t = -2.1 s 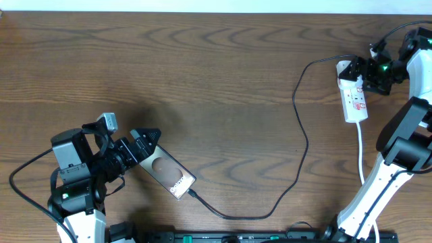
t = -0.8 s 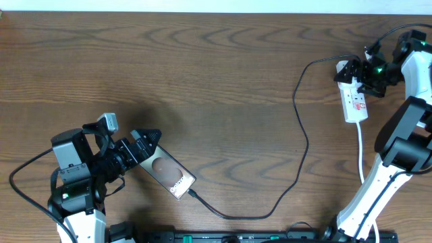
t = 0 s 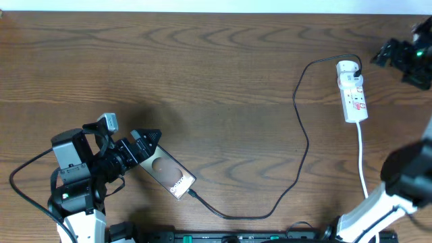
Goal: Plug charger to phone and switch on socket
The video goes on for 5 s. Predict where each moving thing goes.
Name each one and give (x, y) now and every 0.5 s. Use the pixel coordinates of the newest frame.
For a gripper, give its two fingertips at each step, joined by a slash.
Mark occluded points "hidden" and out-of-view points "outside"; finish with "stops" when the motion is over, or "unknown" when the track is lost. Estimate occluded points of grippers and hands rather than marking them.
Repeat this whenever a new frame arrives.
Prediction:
robot's left gripper: (139, 144)/(160, 132) (139, 144)/(160, 132) (139, 144)/(160, 132) (126, 153)/(155, 143) (90, 126)/(131, 126) (114, 134)/(152, 139) (112, 138)/(149, 139) stops
robot's right gripper: (375, 59)/(405, 76) (382, 53)/(418, 69) (382, 53)/(418, 69) (382, 53)/(418, 69) (382, 53)/(418, 69) (382, 53)/(418, 69) (382, 53)/(418, 70) (382, 53)/(418, 70) (382, 53)/(418, 70) (385, 49)/(422, 66) (337, 25)/(385, 17)

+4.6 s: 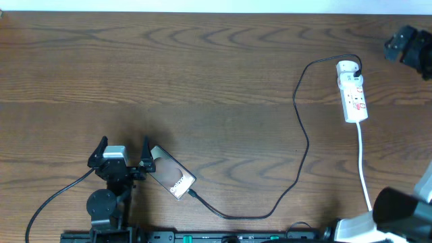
robot's right gripper: (384, 43)/(422, 59) (332, 37)/(381, 26) (321, 112)/(366, 105) (310, 137)/(348, 134) (312, 139)/(350, 137) stops

